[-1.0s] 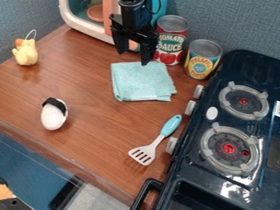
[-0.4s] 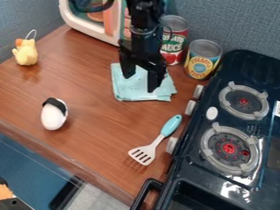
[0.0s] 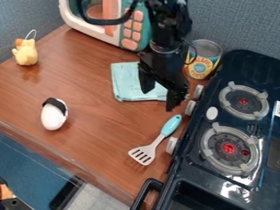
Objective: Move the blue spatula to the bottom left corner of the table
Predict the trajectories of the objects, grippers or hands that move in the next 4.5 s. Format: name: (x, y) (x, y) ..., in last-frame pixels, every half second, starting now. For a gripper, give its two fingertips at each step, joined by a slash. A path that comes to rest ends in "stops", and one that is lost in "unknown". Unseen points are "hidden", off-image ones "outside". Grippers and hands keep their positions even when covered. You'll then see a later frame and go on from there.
blue-handled spatula: (155, 141) (155, 141) (152, 138) (141, 130) (123, 122) (63, 87) (15, 80) hidden hidden hidden
black robot gripper: (146, 93)/(169, 111) (152, 112)/(173, 130) (154, 121)/(171, 134) (152, 120)/(162, 127) (133, 110)/(145, 117) (73, 71)/(85, 78) (23, 68)/(35, 74) outside outside outside

